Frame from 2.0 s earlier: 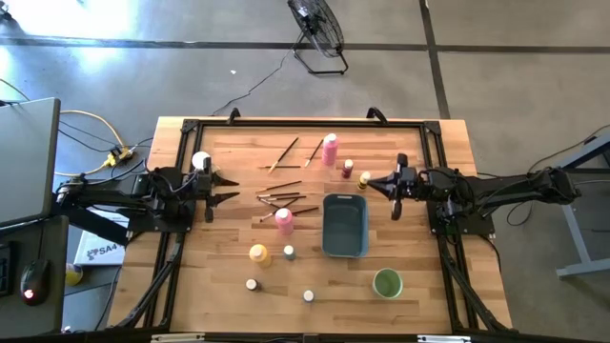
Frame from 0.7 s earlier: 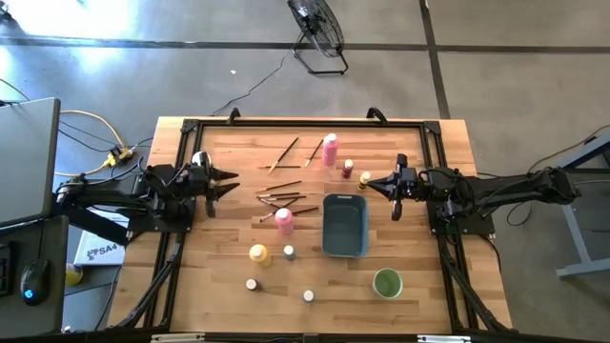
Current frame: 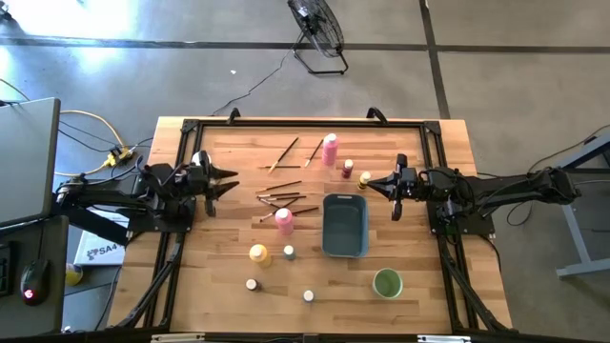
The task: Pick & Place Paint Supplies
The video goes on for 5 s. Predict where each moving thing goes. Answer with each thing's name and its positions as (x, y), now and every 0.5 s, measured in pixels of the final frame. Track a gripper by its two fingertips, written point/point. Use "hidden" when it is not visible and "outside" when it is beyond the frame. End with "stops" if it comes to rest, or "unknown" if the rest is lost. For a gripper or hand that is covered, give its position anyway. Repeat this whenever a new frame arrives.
robot's left gripper: (239, 174)/(240, 182) (241, 174)/(243, 182) (237, 160)/(240, 168) (236, 157)/(239, 164) stops
robot's right gripper: (367, 183)/(367, 183) (368, 179)/(368, 179) (361, 173)/(361, 173) (352, 164)/(352, 164) (344, 154)/(344, 154) (333, 153)/(333, 153) (337, 147)/(337, 147) (339, 144)/(340, 143) (337, 154)/(342, 146) (337, 154)/(343, 144) (337, 153)/(345, 142)

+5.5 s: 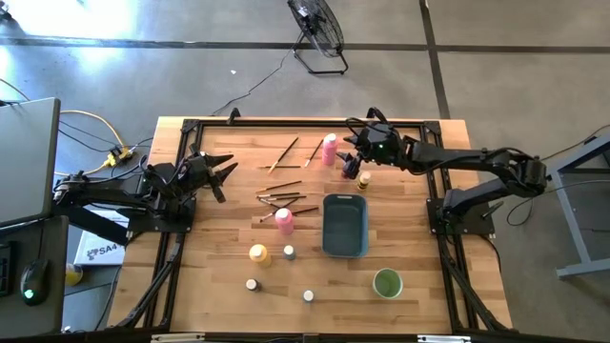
robot's right gripper: (335, 152)/(342, 140) (328, 147)/(336, 136) (329, 143)/(337, 132) (324, 142)/(332, 132) stops

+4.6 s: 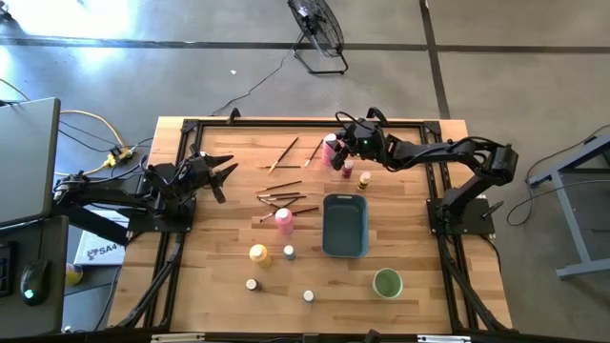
pink paint bottle with white cap: (330, 150) (330, 150) (330, 150) (330, 150) (330, 148) (336, 145) (346, 152) (350, 170) (351, 187) (346, 197) (337, 204)
robot's right gripper: (327, 141)/(331, 135) (326, 141)/(332, 134) (325, 141)/(332, 133) (327, 140)/(331, 135) (327, 139)/(330, 135) (334, 132)/(338, 127) (351, 143)/(355, 137) (353, 164)/(357, 158) (355, 179)/(358, 173) (340, 191)/(344, 185) (333, 197)/(336, 191)

